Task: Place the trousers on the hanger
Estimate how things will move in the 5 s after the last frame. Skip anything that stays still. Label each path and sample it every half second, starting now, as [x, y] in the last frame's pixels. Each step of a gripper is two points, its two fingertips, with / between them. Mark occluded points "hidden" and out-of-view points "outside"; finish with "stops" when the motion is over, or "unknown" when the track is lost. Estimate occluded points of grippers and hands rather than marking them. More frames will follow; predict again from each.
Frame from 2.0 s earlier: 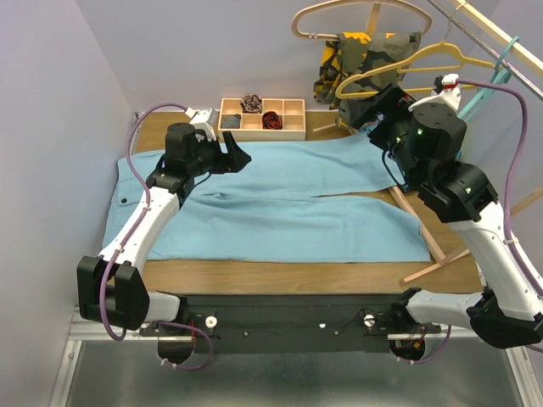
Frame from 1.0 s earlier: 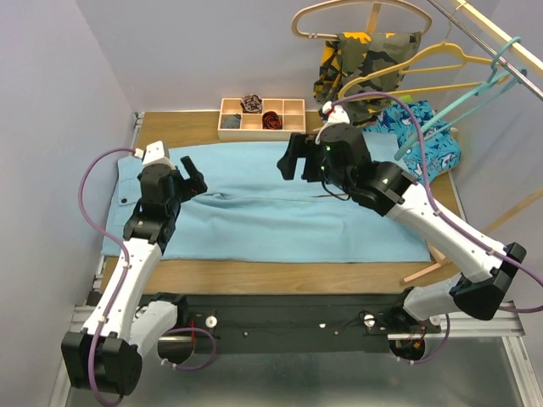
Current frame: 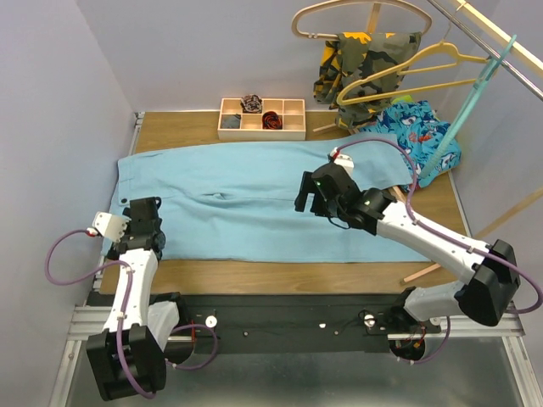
light blue trousers: [261, 202] [261, 202] [261, 202] [261, 202] [261, 202] [261, 202] [261, 203] [261, 203] [261, 193] [261, 188] [261, 184]
robot's left gripper: [136, 253]/[146, 227] [130, 258]/[139, 233] [129, 265]/[137, 241] [131, 259]/[136, 243] [134, 248]/[134, 248] [131, 244]/[131, 244] [123, 233]/[123, 233] [120, 229]/[120, 229] [108, 227]/[108, 227] [111, 222]/[111, 222] [116, 197]/[116, 197]
robot's right gripper: [298, 201]/[325, 205] [299, 200]/[326, 206] [303, 200]/[330, 207] [313, 199]/[338, 209] [332, 202]/[355, 217] [368, 232]/[388, 252] [377, 254]/[395, 274] [381, 260]/[384, 265] [393, 236]/[393, 236] [398, 221]/[398, 221] [391, 202]/[391, 202]

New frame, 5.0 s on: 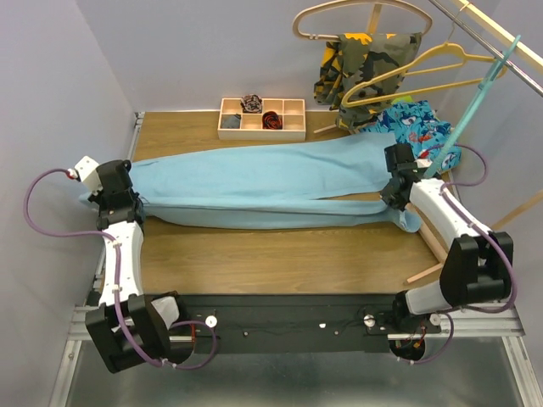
light blue trousers: [261, 184] [259, 181] [256, 177] [255, 173] [256, 172] [257, 172] [257, 172] stops
robot's left gripper: [115, 198]/[115, 198] [120, 180]/[120, 180] [125, 167]/[125, 167] [128, 161]/[128, 161] [133, 159]/[133, 159] [137, 158]/[137, 158] [138, 157]/[138, 157] [139, 158]/[139, 158] [140, 150]/[140, 150] [142, 147]/[142, 147] [144, 149]/[162, 135]
robot's right gripper: [392, 204]/[392, 204] [384, 180]/[384, 180] [380, 162]/[380, 162] [378, 149]/[378, 149] [369, 141]/[385, 151] [378, 149]/[396, 159] [388, 151]/[388, 151] [391, 134]/[391, 134] [387, 132]/[387, 132] [385, 133]/[385, 133] [368, 128]/[382, 138]

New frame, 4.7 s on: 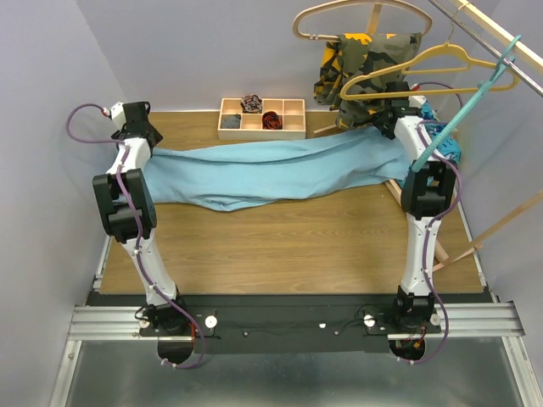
light blue trousers: [261, 171] [261, 171] [261, 171] [261, 171] [261, 171] [261, 170] [262, 170] [262, 169] [264, 170] [266, 175] [267, 184]
robot's left gripper: [137, 152]/[151, 141] [151, 149]/[170, 135] [156, 167]/[176, 154] [149, 201]/[166, 186] [155, 201]/[165, 192] [159, 192]/[159, 192] [158, 190]/[158, 190] [156, 188]/[156, 188] [154, 186]/[154, 186] [145, 192]/[145, 192] [141, 205]/[141, 205]
robot's right gripper: [379, 128]/[385, 134] [367, 133]/[381, 144] [373, 138]/[389, 150] [374, 158]/[391, 170] [388, 163]/[405, 178] [389, 172]/[403, 186] [391, 174]/[399, 182] [392, 172]/[395, 174] [403, 171]/[403, 171] [415, 184]/[415, 184] [405, 187]/[420, 201]

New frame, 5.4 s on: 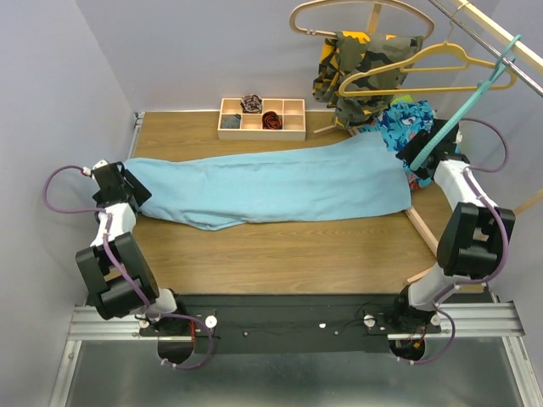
robot's left gripper: [127, 207]/[143, 194] [146, 186]/[164, 175] [169, 168]/[188, 159] [186, 157]/[204, 151] [191, 159]/[208, 155] [196, 164]/[208, 161] [202, 164]/[202, 164] [200, 159]/[200, 159] [195, 156]/[195, 156] [194, 154]/[194, 154] [183, 151]/[194, 147]
robot's right gripper: [399, 155]/[412, 168] [394, 143]/[404, 153] [394, 152]/[399, 156] [393, 157]/[393, 157] [394, 150]/[394, 150] [394, 150]/[394, 150] [394, 148]/[394, 148] [400, 127]/[400, 127] [397, 125]/[397, 125] [394, 123]/[394, 123] [380, 120]/[393, 132]

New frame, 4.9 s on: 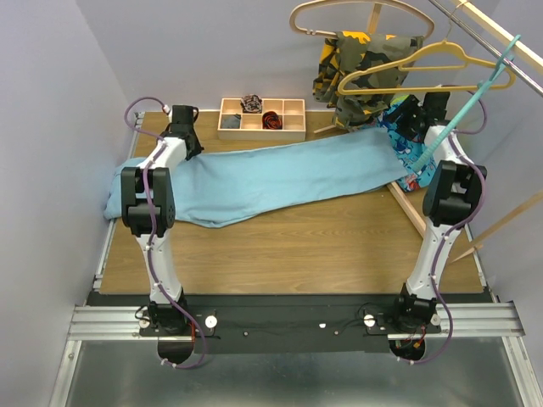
robot's left gripper: [191, 153]/[193, 152] [181, 153]/[201, 147] [193, 168]/[213, 162] [196, 174]/[216, 168] [195, 172]/[216, 166] [195, 172]/[215, 166] [194, 178]/[215, 173] [192, 188]/[213, 183] [196, 187]/[217, 183] [179, 166]/[201, 160] [183, 161]/[203, 156]
robot's right gripper: [383, 120]/[394, 130] [380, 136]/[394, 149] [389, 156]/[403, 171] [389, 164]/[402, 180] [390, 165]/[402, 179] [391, 171]/[397, 179] [398, 168]/[398, 168] [422, 168]/[422, 168] [426, 181]/[426, 181] [422, 185]/[422, 185] [419, 185]/[419, 185]

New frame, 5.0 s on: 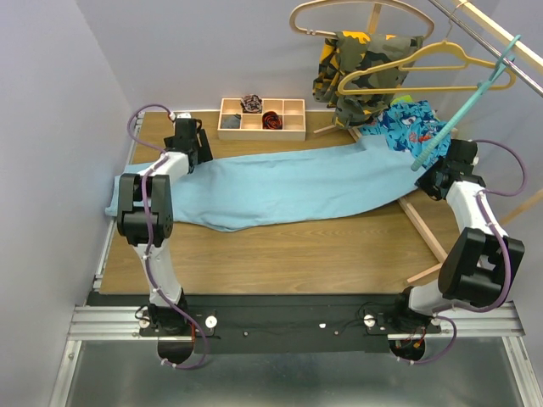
light blue trousers: [266, 185] [266, 185] [266, 185] [264, 183] [261, 182] [259, 180] [256, 178] stops
robot's left gripper: [183, 161]/[203, 156] [182, 164]/[201, 159] [187, 164]/[194, 162] [189, 163]/[189, 163] [182, 163]/[182, 163] [177, 164]/[177, 164] [173, 165]/[173, 165] stops
robot's right gripper: [419, 185]/[419, 185] [416, 185]/[416, 185] [415, 185]/[415, 185] [417, 174]/[417, 174] [415, 165]/[415, 165] [409, 167]/[409, 167] [402, 161]/[402, 161] [398, 159]/[398, 159] [394, 164]/[398, 168] [391, 165]/[396, 170] [391, 167]/[391, 167]

